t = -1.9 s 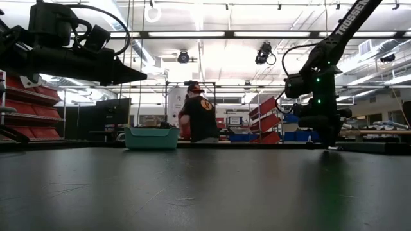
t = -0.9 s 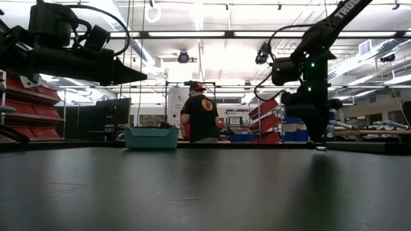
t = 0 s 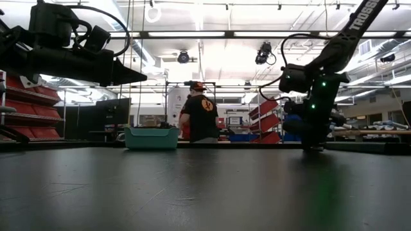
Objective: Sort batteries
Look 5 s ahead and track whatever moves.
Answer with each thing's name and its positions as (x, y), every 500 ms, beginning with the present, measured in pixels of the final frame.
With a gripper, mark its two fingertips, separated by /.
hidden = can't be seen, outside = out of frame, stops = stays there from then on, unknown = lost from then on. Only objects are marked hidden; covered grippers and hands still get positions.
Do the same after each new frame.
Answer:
small cylindrical battery: (317, 149) (302, 150) (254, 142) (231, 144) (209, 146) (204, 146) stops
left gripper: (147, 77)/(146, 78) (147, 77)/(146, 78) (147, 77)/(146, 78) (147, 77)/(146, 78) (147, 77)/(146, 78) (147, 77)/(146, 78) (147, 76)/(146, 78) (167, 83)/(165, 84) (196, 113)/(194, 113) (212, 132)/(203, 134) (216, 135)/(197, 139)
right gripper: (306, 151)/(311, 149) (297, 151)/(300, 150) (251, 130)/(254, 132) (231, 128)/(234, 129) (210, 126)/(213, 126) (210, 138)/(212, 138) (207, 141)/(209, 140) (216, 112)/(217, 111) (237, 100)/(239, 100) (248, 101)/(250, 102) (248, 100)/(249, 102)

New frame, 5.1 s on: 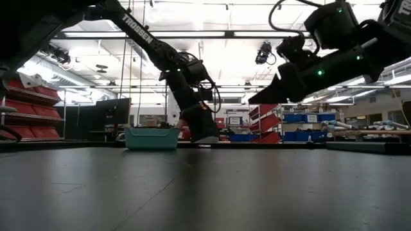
small cylindrical battery: (204, 146) (204, 146) (204, 146) (204, 146) (204, 146) (205, 146) (205, 146) (206, 146) (207, 146) (214, 146) (223, 147)
left gripper: (217, 136)/(196, 141) (217, 136)/(194, 141) (216, 137)/(192, 142) (216, 137)/(192, 142) (214, 138)/(192, 143) (209, 142)/(195, 145) (205, 145)/(197, 146) (203, 148)/(199, 147) (204, 148)/(200, 147) (207, 146)/(200, 146) (217, 137)/(197, 143)

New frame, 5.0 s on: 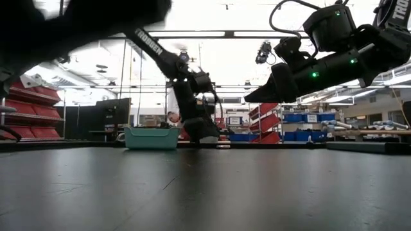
small cylindrical battery: (223, 147) (229, 148) (233, 148) (237, 148) (241, 149) (240, 149) (232, 147) (219, 146) (215, 149) (221, 148) (224, 149)
left gripper: (217, 137)/(197, 143) (218, 102)/(216, 103) (186, 86)/(184, 87) (166, 75)/(165, 77) (166, 75)/(164, 77) (166, 74)/(164, 76) (160, 68)/(158, 70) (147, 69)/(146, 72) (142, 81)/(140, 84) (144, 75)/(143, 78) (145, 72)/(144, 74)
right gripper: (244, 98)/(245, 100) (252, 126)/(250, 122) (242, 138)/(242, 136) (238, 146)/(239, 145) (245, 150)/(243, 148) (242, 151)/(240, 149) (231, 147)/(231, 145) (213, 128)/(215, 126) (207, 121)/(209, 119) (218, 148)/(220, 146) (226, 151)/(225, 148)

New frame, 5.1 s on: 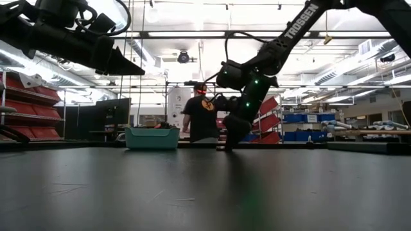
small cylindrical battery: (224, 149) (224, 148) (223, 147) (195, 117) (166, 103) hidden hidden hidden hidden hidden hidden
left gripper: (145, 72)/(144, 74) (145, 73)/(144, 75) (145, 74)/(144, 76) (145, 72)/(143, 74) (144, 71)/(143, 74) (141, 77)/(140, 79) (142, 76)/(141, 79) (139, 67)/(138, 71) (138, 67)/(136, 71) stops
right gripper: (227, 151)/(226, 149) (227, 152)/(226, 149) (227, 152)/(226, 150) (199, 121)/(200, 119) (170, 108)/(171, 106) (168, 126)/(167, 124) (170, 102)/(168, 100) (192, 86)/(190, 84) (235, 87)/(234, 84) (282, 92)/(282, 87) (286, 92)/(287, 87)

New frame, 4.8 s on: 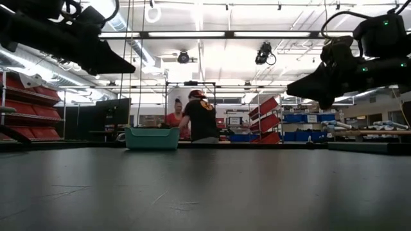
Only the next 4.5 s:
left gripper: (136, 68)/(134, 71) (134, 65)/(133, 69) (134, 65)/(133, 69) (128, 72)/(127, 76) (123, 79)/(121, 83) (117, 85)/(116, 89) stops
right gripper: (286, 92)/(287, 87) (286, 92)/(287, 87) (292, 94)/(292, 89) (300, 108)/(301, 103) (309, 121)/(309, 117) (318, 134)/(317, 131) stops

